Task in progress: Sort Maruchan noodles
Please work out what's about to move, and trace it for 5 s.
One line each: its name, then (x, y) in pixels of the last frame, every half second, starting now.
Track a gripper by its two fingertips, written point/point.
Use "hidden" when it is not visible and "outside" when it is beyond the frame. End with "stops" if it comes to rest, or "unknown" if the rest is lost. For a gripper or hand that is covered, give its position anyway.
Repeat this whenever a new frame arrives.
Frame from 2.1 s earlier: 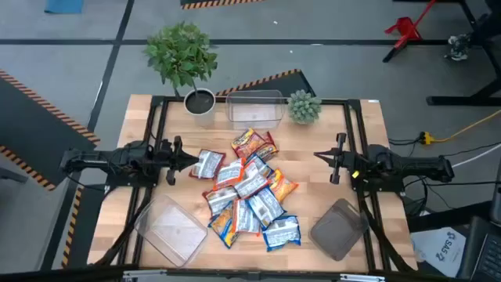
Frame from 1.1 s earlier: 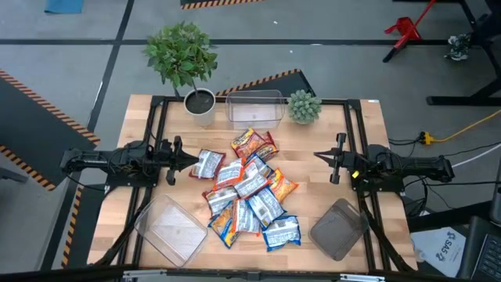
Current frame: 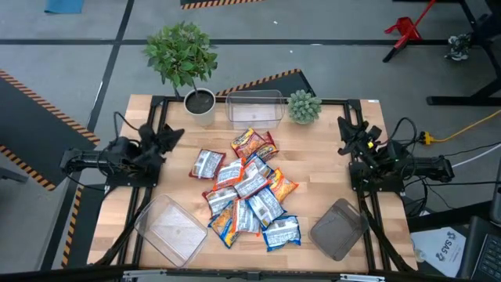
orange noodle packet: (229, 174) (229, 174) (229, 174) (229, 174) (229, 174) (229, 175) (227, 175) (222, 169) (229, 128) (245, 98) (248, 106)
robot's left gripper: (183, 130)/(183, 131) (161, 111)/(160, 111) (143, 103)/(142, 103) (158, 107)/(157, 108) (186, 132)/(186, 135) (186, 131)/(186, 136) (186, 131)/(186, 135) (186, 131)/(186, 135) (185, 129)/(186, 134) (184, 124)/(185, 128) (183, 123)/(185, 127)
robot's right gripper: (338, 119)/(338, 119) (347, 110)/(347, 110) (329, 112)/(329, 112) (288, 117)/(289, 116) (252, 164)/(245, 150) (243, 173)/(230, 165) (235, 175)/(226, 170) (228, 167)/(227, 167) (236, 121)/(235, 121) (255, 94)/(255, 93) (253, 101)/(255, 99)

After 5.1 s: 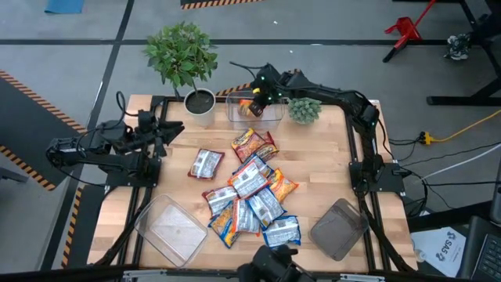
robot's left gripper: (183, 123)/(185, 127) (187, 131)/(189, 135) (190, 134)/(193, 137) (190, 132)/(193, 136) (194, 152)/(196, 155) (196, 165)/(199, 167) (195, 167)/(198, 168) (194, 169)/(198, 170) (194, 169)/(198, 170) (196, 171)/(199, 172) (199, 171)/(202, 173)
robot's right gripper: (253, 103)/(256, 100) (249, 92)/(252, 82) (249, 117)/(248, 106) (251, 119)/(250, 109) (235, 129)/(232, 117) (226, 167)/(217, 158) (221, 169)/(212, 163) (219, 166)/(211, 162) (212, 168)/(204, 165) stops

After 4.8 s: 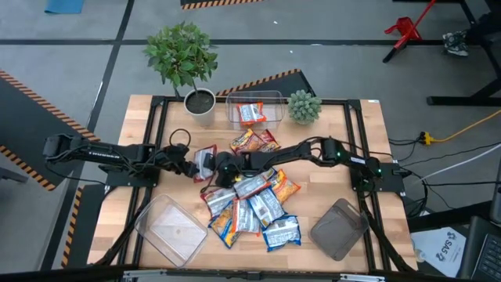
dark red noodle packet: (205, 163) (204, 163) (200, 159) (194, 164) (186, 192) (182, 222) (179, 227) (173, 231) stops
robot's left gripper: (198, 171)/(201, 172) (198, 168)/(201, 169) (195, 152)/(197, 155) (191, 141)/(192, 145) (184, 129)/(184, 133) (180, 124)/(181, 127) (180, 123)/(181, 126) (180, 122)/(181, 126) (210, 142)/(210, 146) (243, 185)/(243, 191) (254, 202)/(255, 208)
robot's right gripper: (210, 165)/(207, 164) (208, 165)/(206, 163) (204, 162)/(202, 159) (197, 168)/(195, 164) (190, 193)/(187, 190) (184, 233)/(181, 232) (187, 226)/(180, 222) (220, 184)/(211, 172) (278, 196)/(276, 178) (276, 218)/(280, 201) (274, 214)/(279, 199)

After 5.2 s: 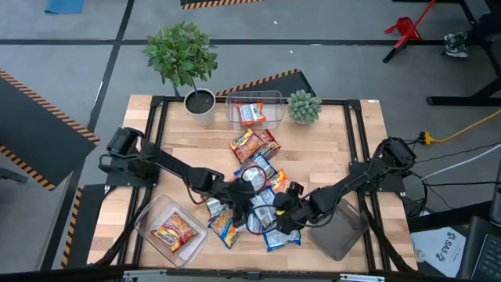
blue noodle packet: (265, 207) (266, 205) (267, 204) (267, 204) (267, 204) (297, 211) (332, 229) stops
robot's left gripper: (254, 208)/(255, 213) (253, 202)/(255, 207) (253, 198)/(254, 203) (253, 199)/(254, 204) (254, 199)/(255, 204) (256, 182)/(258, 187) (256, 178)/(258, 183) (256, 176)/(258, 181) (256, 183)/(257, 188) (263, 215)/(262, 220) (263, 232)/(263, 233)
robot's right gripper: (274, 214)/(279, 199) (278, 213)/(285, 199) (274, 213)/(281, 201) (272, 210)/(276, 202) (274, 204)/(274, 204) (307, 207)/(307, 207) (347, 228)/(347, 228) (348, 228)/(349, 221) (314, 234)/(311, 222) (297, 235)/(294, 224) (299, 224)/(300, 213)

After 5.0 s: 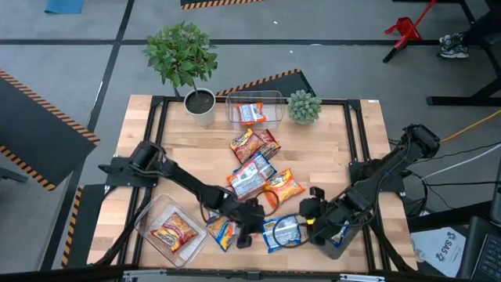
blue noodle packet: (281, 233) (280, 233) (279, 229) (279, 228) (278, 228) (276, 227) (275, 227) (283, 224) (297, 219) (316, 225) (323, 229)
robot's left gripper: (263, 232)/(263, 233) (263, 230)/(263, 230) (262, 222)/(262, 222) (261, 219)/(261, 219) (261, 218)/(261, 218) (261, 217)/(261, 217) (263, 217)/(263, 217) (266, 212)/(266, 212) (273, 210)/(273, 210) (275, 207)/(275, 207) (276, 205)/(276, 205)
robot's right gripper: (299, 224)/(300, 213) (295, 216)/(298, 206) (289, 220)/(294, 206) (290, 224)/(294, 210) (296, 226)/(294, 210) (292, 230)/(289, 215) (289, 225)/(289, 221) (285, 220)/(285, 220) (296, 217)/(296, 217) (327, 231)/(327, 231) (334, 233)/(334, 233)

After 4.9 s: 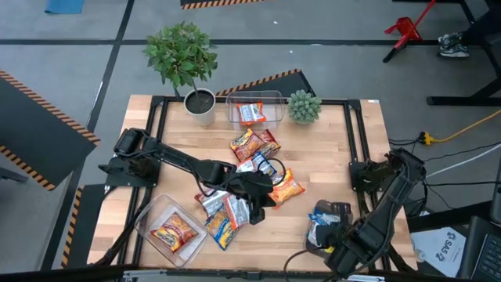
blue noodle packet: (326, 228) (326, 228) (327, 227) (329, 225) (336, 218) stops
blue noodle packet: (323, 229) (323, 228) (324, 229) (328, 229) (335, 226) stops
dark gray plastic container: (329, 231) (329, 231) (329, 230) (331, 228) (338, 221) stops
robot's left gripper: (276, 205)/(276, 205) (276, 203)/(276, 203) (275, 204)/(275, 204) (274, 204)/(274, 204) (272, 207)/(272, 207) (251, 192)/(251, 192) (219, 184)/(219, 185) (228, 198)/(228, 198) (227, 206)/(227, 206) (228, 211)/(228, 211) (231, 211)/(231, 211)
robot's right gripper: (333, 234)/(333, 234) (337, 238)/(337, 228) (324, 246)/(323, 235) (322, 246)/(322, 238) (322, 231)/(323, 223) (295, 211)/(298, 201) (260, 211)/(255, 194) (252, 221)/(247, 206) (248, 225)/(246, 210) stops

